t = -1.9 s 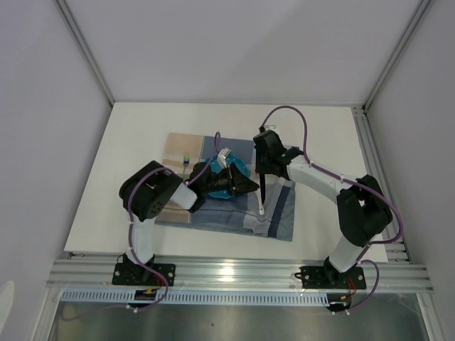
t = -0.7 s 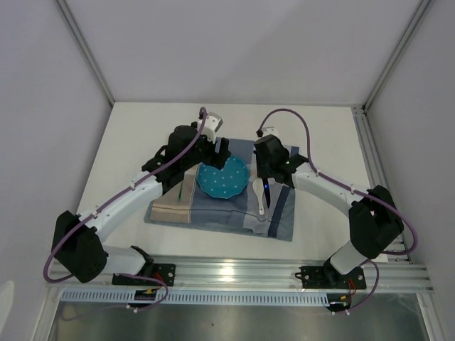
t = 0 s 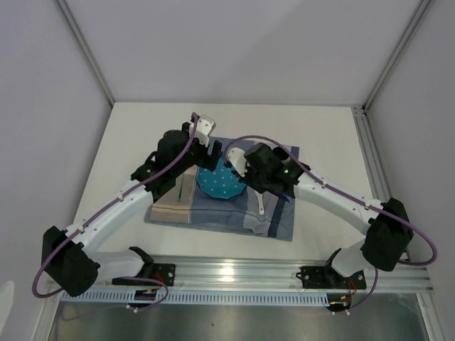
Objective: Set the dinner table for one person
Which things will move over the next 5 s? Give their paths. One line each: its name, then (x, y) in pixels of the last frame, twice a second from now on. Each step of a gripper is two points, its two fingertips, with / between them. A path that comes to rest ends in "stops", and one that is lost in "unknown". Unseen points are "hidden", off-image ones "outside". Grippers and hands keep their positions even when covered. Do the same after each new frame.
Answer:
dark blue knife: (266, 189) hidden hidden hidden hidden hidden hidden (251, 196) stops
robot's left gripper: (203, 140)/(222, 152) (207, 157)/(225, 173) (191, 147)/(214, 159) (191, 148)/(215, 156) (194, 148)/(217, 156) (192, 150)/(215, 159) (193, 152)/(217, 160) (194, 153)/(217, 161) (191, 149)/(215, 156) (183, 154)/(207, 157) (184, 159)/(208, 160)
robot's right gripper: (252, 183)/(253, 181) (257, 189)/(257, 187) (251, 209)/(250, 207) (250, 197)/(248, 196) (238, 185)/(236, 183) (238, 188)/(237, 187) (247, 200)/(246, 199) (246, 190)/(238, 168) (257, 134)/(280, 121) (284, 164)/(289, 166) (285, 192)/(288, 193)

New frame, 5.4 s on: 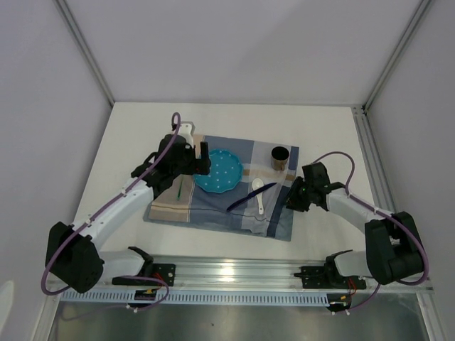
dark blue knife: (251, 196) (251, 196) (251, 196) (253, 194) (255, 189) stops
white ceramic spoon: (259, 195) (259, 195) (259, 194) (261, 192) (263, 186) (265, 183) stops
metal mug: (280, 158) (280, 158) (280, 157) (279, 155) (277, 149) (276, 145) stops
robot's left gripper: (186, 161)/(209, 162) (187, 163)/(210, 165) (188, 163)/(211, 165) (188, 163)/(211, 165) (188, 161)/(210, 163) (189, 162)/(211, 164) (192, 166)/(213, 168) stops
robot's right gripper: (282, 203)/(286, 205) (278, 205)/(282, 207) (279, 205)/(279, 205) (279, 188)/(279, 188) (280, 180)/(281, 181) (279, 182)/(288, 185) (285, 210)/(293, 212) (286, 214)/(293, 216) (287, 213)/(293, 215) (289, 212)/(289, 212) (297, 200)/(297, 200)

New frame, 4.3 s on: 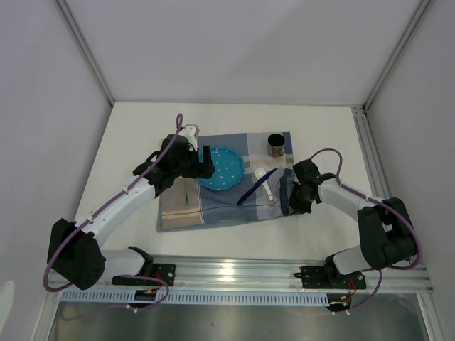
robot's left gripper: (194, 167)/(214, 169) (194, 167)/(214, 169) (195, 167)/(215, 169) (195, 166)/(215, 168) (195, 167)/(215, 169) (198, 162)/(217, 165) (208, 173)/(225, 179) (210, 176)/(226, 183) stops
robot's right gripper: (289, 213)/(289, 213) (293, 205)/(293, 205) (303, 206)/(303, 206) (309, 216)/(309, 216) (305, 215)/(312, 218) (282, 187)/(288, 190) (265, 183)/(268, 185) (263, 179)/(268, 182) (263, 183)/(269, 186) (263, 183)/(268, 185) (263, 181)/(266, 182)

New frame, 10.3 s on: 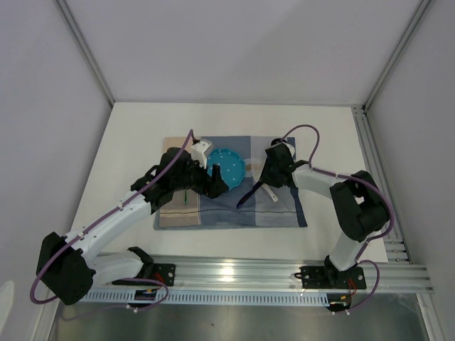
dark blue knife: (255, 188) (255, 188) (251, 185) (252, 187) (251, 186) (246, 180) (250, 183) (252, 185) stops
robot's right gripper: (260, 180)/(267, 182) (258, 179)/(264, 182) (257, 176)/(258, 177) (257, 177)/(257, 177) (252, 168)/(252, 168) (246, 167)/(246, 167) (253, 170)/(253, 170) (251, 175)/(251, 175) (250, 173)/(254, 173) (260, 170)/(265, 169) (267, 177)/(272, 176)

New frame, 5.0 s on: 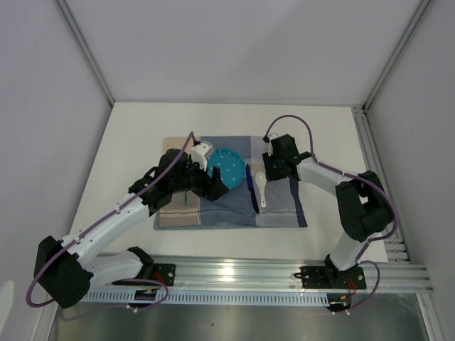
white ceramic spoon: (262, 189) (262, 189) (264, 188) (265, 188) (264, 189) (262, 188) (262, 185) (266, 181) (267, 184) (266, 180) (267, 178)
robot's right gripper: (267, 177)/(272, 176) (266, 177)/(271, 177) (262, 179)/(265, 179) (261, 180)/(266, 179) (260, 181)/(265, 180) (259, 182)/(265, 181) (261, 179)/(261, 179) (269, 173)/(269, 173) (272, 183)/(272, 183) (272, 169)/(272, 169) (273, 172)/(273, 172)

